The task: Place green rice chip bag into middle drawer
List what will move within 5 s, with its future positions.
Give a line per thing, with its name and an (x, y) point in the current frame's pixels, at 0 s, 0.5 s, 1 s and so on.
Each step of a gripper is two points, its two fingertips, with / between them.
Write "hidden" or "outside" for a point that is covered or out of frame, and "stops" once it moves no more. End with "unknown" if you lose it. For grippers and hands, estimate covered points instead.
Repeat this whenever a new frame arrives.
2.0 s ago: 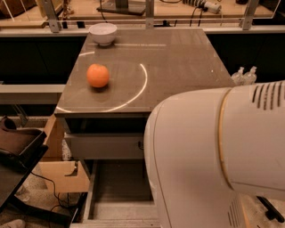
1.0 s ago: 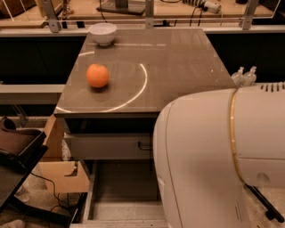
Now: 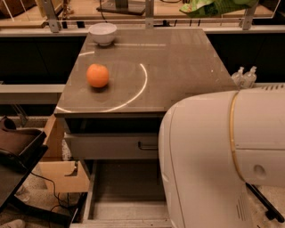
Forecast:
green rice chip bag: (216, 4) (229, 4) (229, 2) (237, 1) (247, 1) (257, 2) (255, 7) (245, 15) (240, 17) (249, 24) (263, 45)
robot gripper: outside outside outside outside outside outside outside (236, 7)/(244, 12) (229, 9)/(237, 14) (240, 16)/(248, 21) (260, 37)/(268, 42)

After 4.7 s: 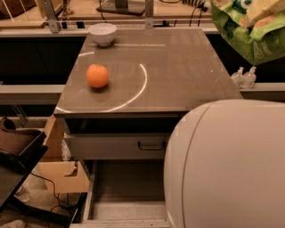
green rice chip bag: (256, 29) (266, 52) (270, 60) (269, 60) (269, 60) (258, 70) (246, 81) (238, 88) (235, 87) (231, 90) (219, 100)
robot gripper: (248, 21)/(256, 26) (266, 45)/(273, 50) (272, 53)/(279, 58) (272, 53)/(279, 58) (271, 53)/(278, 58) (253, 65)/(260, 69) (234, 76)/(241, 81) (227, 83)/(233, 87) (224, 82)/(230, 86) (220, 85)/(227, 89) (210, 95)/(216, 99)

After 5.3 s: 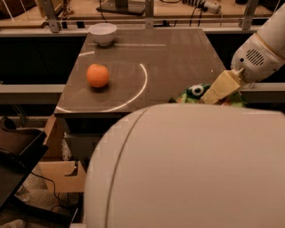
green rice chip bag: (210, 107) (194, 117) (186, 131) (181, 145) (178, 153) (176, 161) (175, 175) (176, 179) (175, 185) (172, 190) (169, 194)
robot gripper: (202, 102)/(208, 106) (188, 114)/(194, 118) (179, 129)/(185, 132) (178, 143)/(183, 145) (175, 151)/(180, 151) (174, 158)/(179, 158) (174, 172)/(178, 171) (174, 177)/(178, 176) (172, 182)/(176, 181) (169, 187)/(173, 186) (166, 191)/(170, 190)

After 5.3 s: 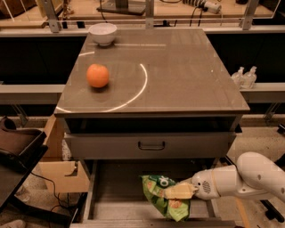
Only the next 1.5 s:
green rice chip bag: (167, 197) (167, 191) (172, 191) (180, 192)
robot gripper: (164, 194)/(168, 192) (164, 188)/(168, 187) (170, 188)/(174, 187) (177, 189)/(181, 188)

